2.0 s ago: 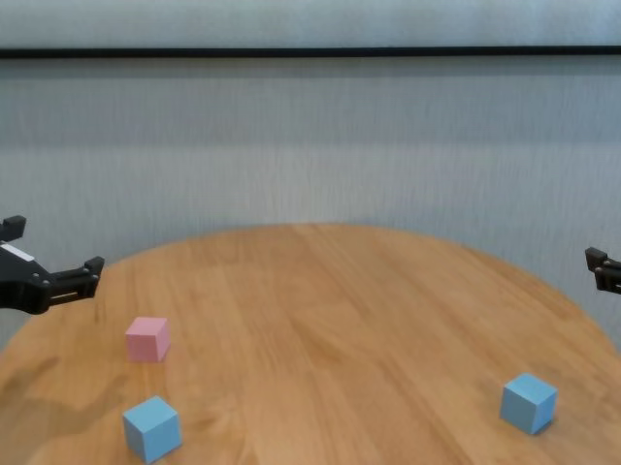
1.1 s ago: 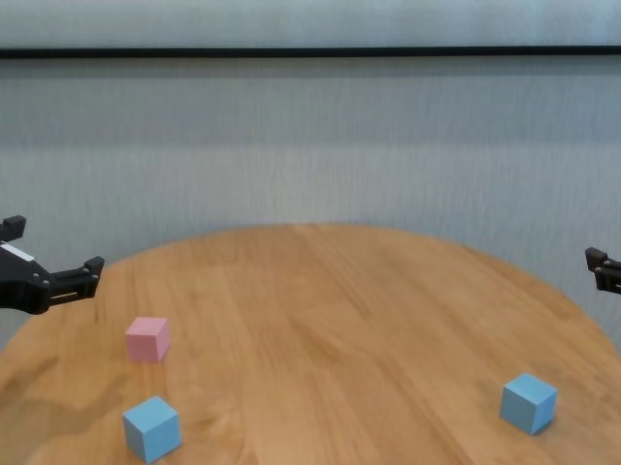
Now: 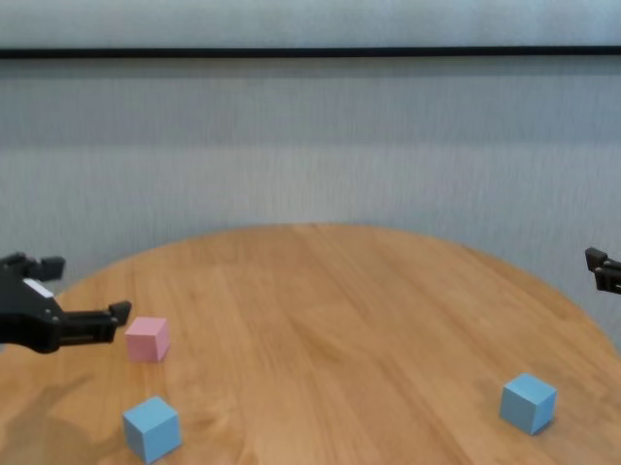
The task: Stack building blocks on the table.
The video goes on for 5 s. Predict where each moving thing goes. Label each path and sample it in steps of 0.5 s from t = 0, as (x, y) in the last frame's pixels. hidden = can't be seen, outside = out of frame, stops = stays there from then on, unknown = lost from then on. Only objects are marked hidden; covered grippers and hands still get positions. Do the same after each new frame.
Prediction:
robot's left gripper: (89, 290) (120, 327) (132, 367) (133, 384) (144, 408) (149, 420) (152, 426) (157, 429) stops

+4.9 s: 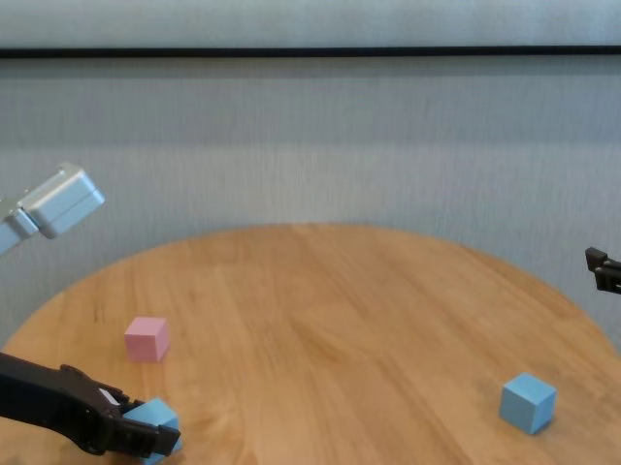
light blue cube: (152, 431) (193, 398) (234, 364) (271, 350) (302, 365) (302, 381) (299, 389) (306, 393) stops
robot's left gripper: (159, 427) (169, 417) (247, 358) (279, 329) (305, 359) (306, 376) (306, 372) (313, 369) (251, 261) (142, 220) (124, 205)

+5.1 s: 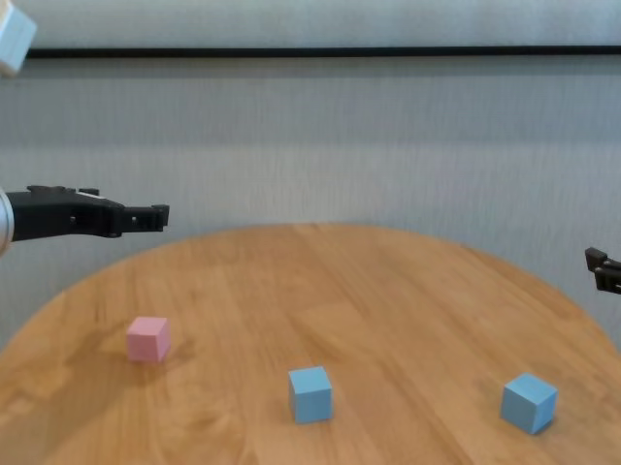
robot's right gripper: outside outside (592, 336) (561, 377) (553, 389) (547, 390) (542, 394) stops

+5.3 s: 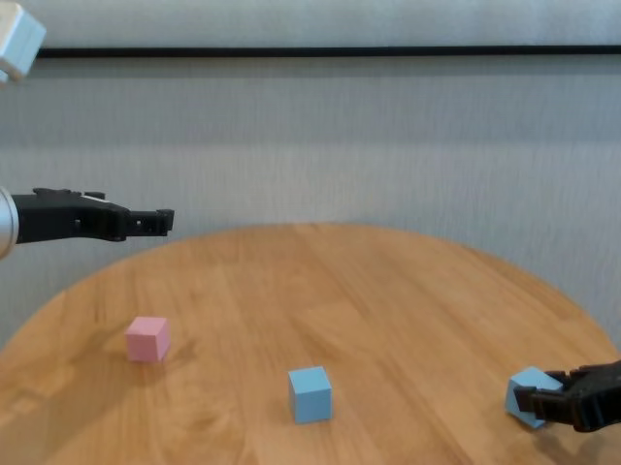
light blue cube: (534, 397) (467, 377) (400, 357) (341, 343) (333, 356) (326, 366) (320, 366) (314, 365) stops
robot's right gripper: (543, 391) (490, 344) (393, 335) (350, 340) (341, 359) (334, 364) (325, 362) (321, 362) stops

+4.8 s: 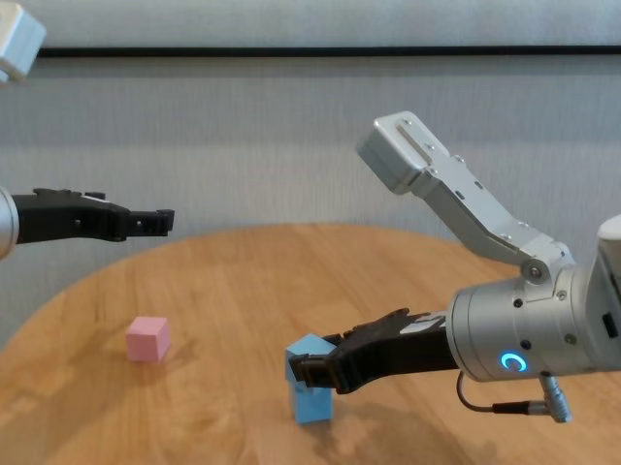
robot's left gripper: (130, 209) (130, 210) (130, 210) (130, 210) (130, 210) (130, 209) (131, 210) (138, 224) (131, 261) (159, 280) (149, 312)
robot's right gripper: (320, 359) (317, 360) (317, 359) (317, 360) (314, 347) (354, 246) (452, 196) (446, 198) stops

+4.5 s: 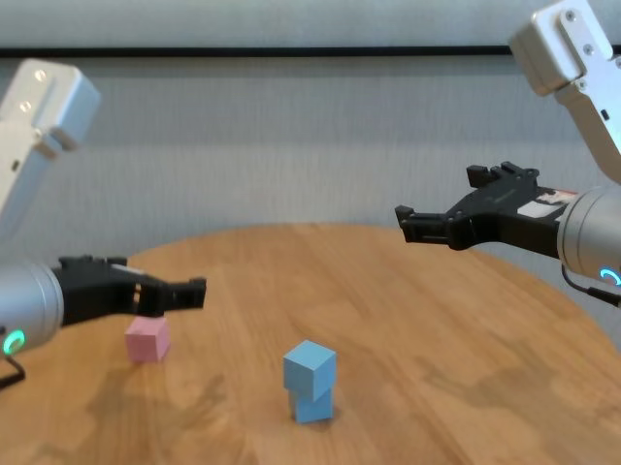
robot's left gripper: (159, 280) (149, 312) (154, 317) (142, 320) (140, 326) (140, 331) (145, 331) stops

